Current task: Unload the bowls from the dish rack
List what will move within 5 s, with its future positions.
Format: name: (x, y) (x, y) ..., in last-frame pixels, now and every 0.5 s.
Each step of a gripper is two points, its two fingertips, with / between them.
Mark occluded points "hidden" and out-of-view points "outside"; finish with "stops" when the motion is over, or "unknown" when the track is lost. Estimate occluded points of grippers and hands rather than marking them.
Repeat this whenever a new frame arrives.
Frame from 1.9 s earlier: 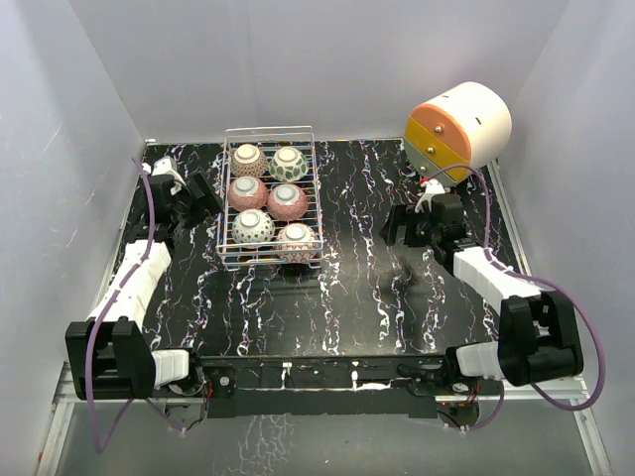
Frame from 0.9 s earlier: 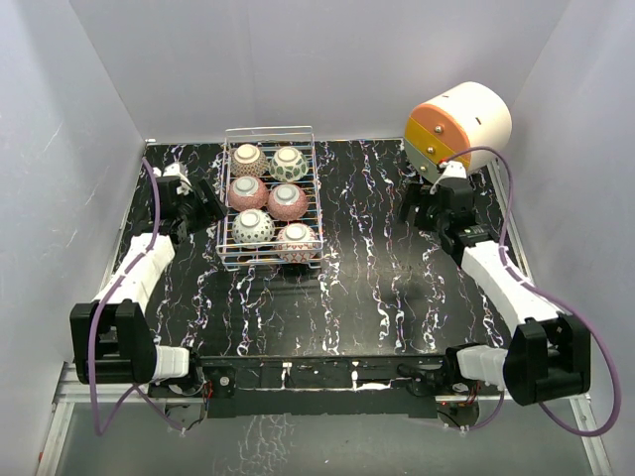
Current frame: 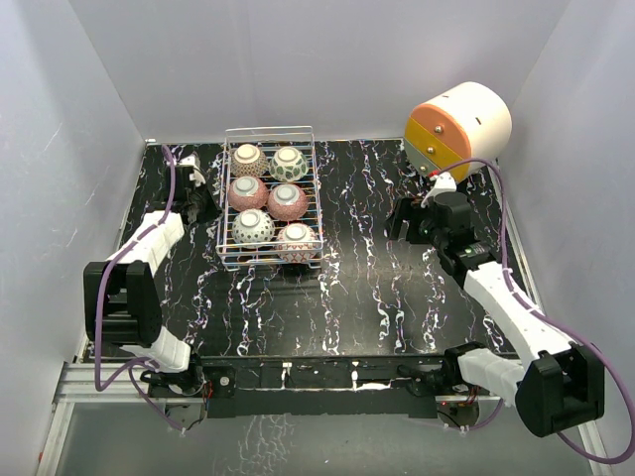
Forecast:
wire dish rack: (270, 200) (275, 204) (273, 214) (272, 215) (271, 216) (271, 216) (274, 218) stops
brown patterned bowl: (248, 162) (248, 167) (241, 177) (240, 178) (239, 179) (239, 179) (249, 180) (254, 178) stops
green leaf-patterned bowl: (288, 165) (289, 168) (283, 175) (282, 176) (281, 177) (281, 178) (290, 181) (295, 181) (297, 180) (298, 179) hidden
pink bowl: (247, 194) (249, 199) (245, 211) (244, 212) (243, 213) (242, 213) (249, 214) (253, 213) stops
pink bowl with floral interior: (287, 202) (291, 206) (287, 215) (286, 216) (285, 217) (285, 217) (291, 221) stops
white bowl with dark dots: (253, 228) (258, 234) (256, 246) stops
red-patterned bowl with blue interior: (297, 243) (304, 247) (304, 257) (303, 258) (302, 258) (302, 259) (305, 264) stops
robot's left gripper: (225, 210)/(225, 210) (229, 218)/(229, 218) (224, 231)/(224, 231) (211, 234)/(226, 229) (213, 234)/(226, 229) (214, 235)/(226, 231) (227, 237)/(227, 237) (228, 236)/(228, 236) (228, 233)/(229, 233) (218, 230)/(228, 226) (214, 225)/(227, 221)
robot's right gripper: (386, 223)/(413, 223) (362, 230)/(389, 226) (304, 217)/(333, 205) (307, 201)/(326, 195) (314, 210)/(329, 206) (319, 214)/(321, 214) (325, 220)/(326, 220) (327, 222)/(328, 222) (326, 222)/(328, 222) (310, 196)/(338, 191) (286, 186)/(317, 176)

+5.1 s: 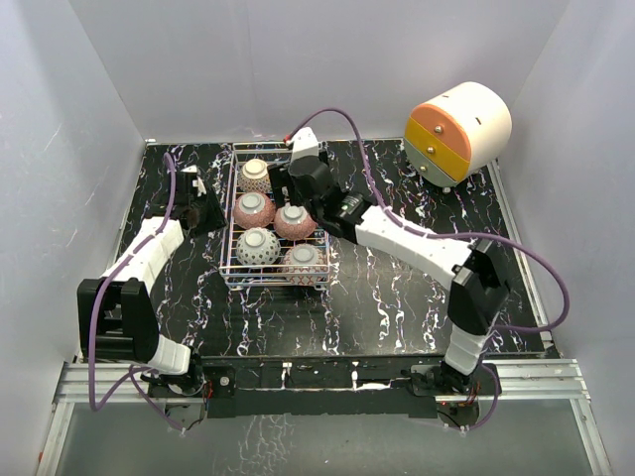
pink bowl with floral interior: (295, 221) (295, 221) (295, 221) (295, 221) (295, 222) (298, 223) (302, 220) (295, 208) (283, 191) (281, 193) (277, 194)
robot's left gripper: (214, 227)/(227, 222) (214, 227)/(227, 222) (216, 228)/(229, 223) (217, 227)/(229, 223) (217, 227)/(230, 223) (217, 227)/(230, 222) (210, 221)/(225, 215) (221, 198)/(238, 188) (243, 201)/(252, 187) (253, 193)/(255, 181) (258, 198)/(257, 186)
robot's right gripper: (280, 186)/(309, 176) (282, 206)/(309, 196) (280, 208)/(306, 200) (284, 209)/(305, 203) (289, 207)/(303, 203) (290, 208)/(304, 204) (295, 205)/(309, 201) (291, 192)/(305, 190) (282, 169)/(295, 168) (281, 172)/(293, 172) (277, 174)/(288, 174)

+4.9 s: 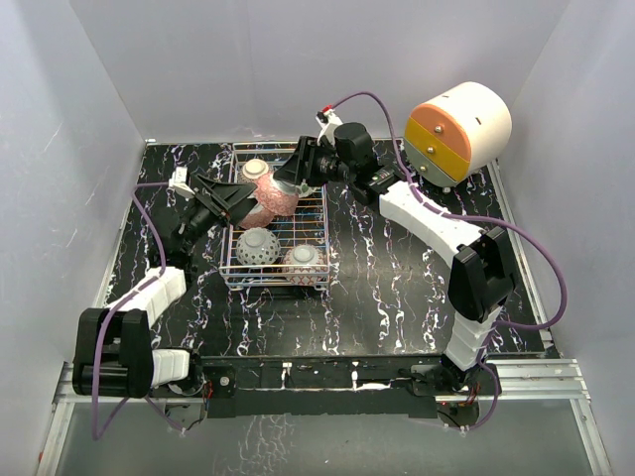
pink bowl with floral interior: (277, 194) (276, 195) (270, 195) (265, 202) (296, 189) (353, 217) hidden hidden hidden hidden (357, 242)
robot's left gripper: (258, 199)/(257, 186) (265, 196)/(263, 187) (265, 191)/(265, 190) (267, 194)/(267, 194) (300, 184)/(300, 184) (372, 218)/(372, 218) (376, 242)/(376, 242) (373, 250)/(373, 250) (368, 256)/(370, 258) (364, 255)/(370, 264) (357, 217)/(367, 225)
robot's right gripper: (277, 174)/(289, 174) (276, 174)/(287, 174) (274, 174)/(284, 174) (275, 175)/(283, 175) (323, 166)/(338, 167) (405, 192)/(422, 200) (421, 195)/(439, 203) (421, 201)/(440, 210) (424, 207)/(443, 215) (420, 205)/(439, 214) (395, 210)/(413, 217)

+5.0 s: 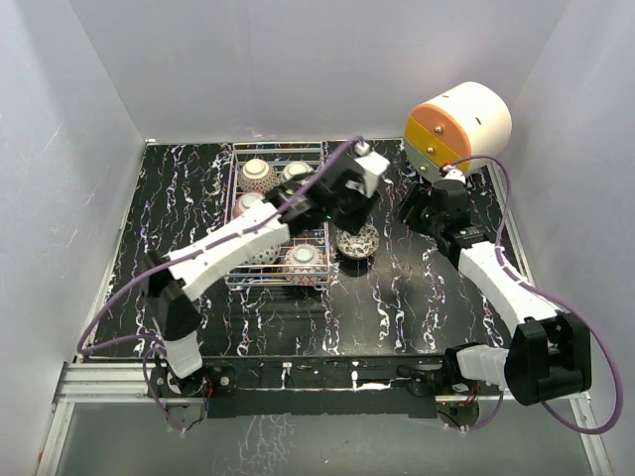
pink bowl with floral interior: (357, 242) (356, 241) (356, 241) (356, 241) (358, 238) (376, 234) (390, 238) stops
robot's left gripper: (354, 213)/(364, 221) (287, 201)/(311, 207) (295, 221)/(319, 229) (297, 234)/(320, 243) (295, 236)/(319, 245) (297, 239)/(321, 248) (298, 241)/(321, 250) (296, 244)/(319, 253) (297, 250)/(316, 257) (301, 249)/(315, 254) (301, 243)/(314, 248)
robot's right gripper: (394, 211)/(412, 218) (369, 233)/(389, 236) (378, 236)/(387, 237) (377, 235)/(384, 236) (375, 237)/(376, 237) (401, 234)/(402, 235) (409, 241)/(414, 243) (409, 228)/(423, 233) stops

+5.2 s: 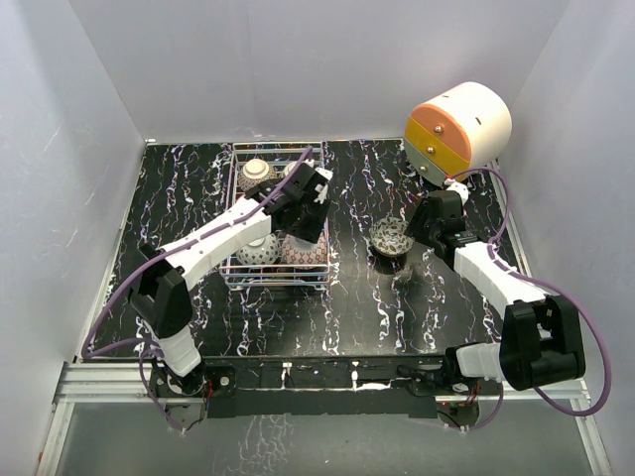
red-patterned bowl with blue interior: (304, 249) (294, 240) (289, 228) (298, 218) (306, 213) (308, 212) (310, 209) (312, 207) (313, 211) (327, 206) (368, 205)
robot's left gripper: (302, 232)/(315, 237) (292, 224)/(305, 230) (278, 208)/(292, 211) (289, 204)/(303, 205) (292, 199)/(305, 197) (292, 199)/(304, 196) (292, 201)/(304, 197) (294, 197)/(305, 193) (296, 192)/(305, 188) (295, 190)/(303, 187) (280, 200)/(294, 196)
robot's right gripper: (410, 227)/(424, 233) (410, 227)/(425, 233) (403, 223)/(419, 228) (372, 206)/(387, 210) (334, 200)/(347, 202) (319, 203)/(332, 206) (315, 200)/(325, 204) (312, 202)/(317, 205) (312, 206)/(313, 207) (317, 212)/(317, 212) (356, 190)/(358, 190)

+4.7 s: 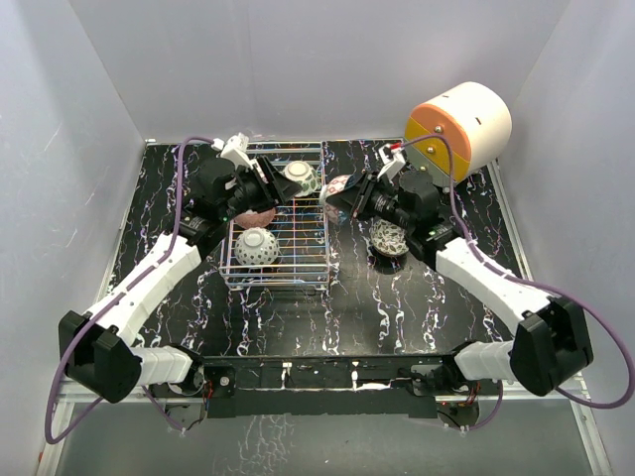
red-patterned bowl with blue interior: (338, 198) (393, 211) (399, 225) (399, 231) (394, 235) stops
robot's left gripper: (289, 191)/(301, 187) (275, 204)/(291, 200) (275, 207)/(291, 204) (274, 212)/(289, 209) (274, 212)/(290, 209) (275, 212)/(290, 209) (275, 214)/(291, 211) stops
robot's right gripper: (329, 198)/(330, 198) (372, 205)/(374, 205) (383, 220)/(384, 220) (381, 227)/(382, 226) (374, 230)/(378, 230) (369, 221)/(379, 220) (382, 235)/(386, 235) (381, 236)/(383, 236) (381, 241)/(382, 241) (382, 239)/(383, 239) (392, 235)/(394, 235)

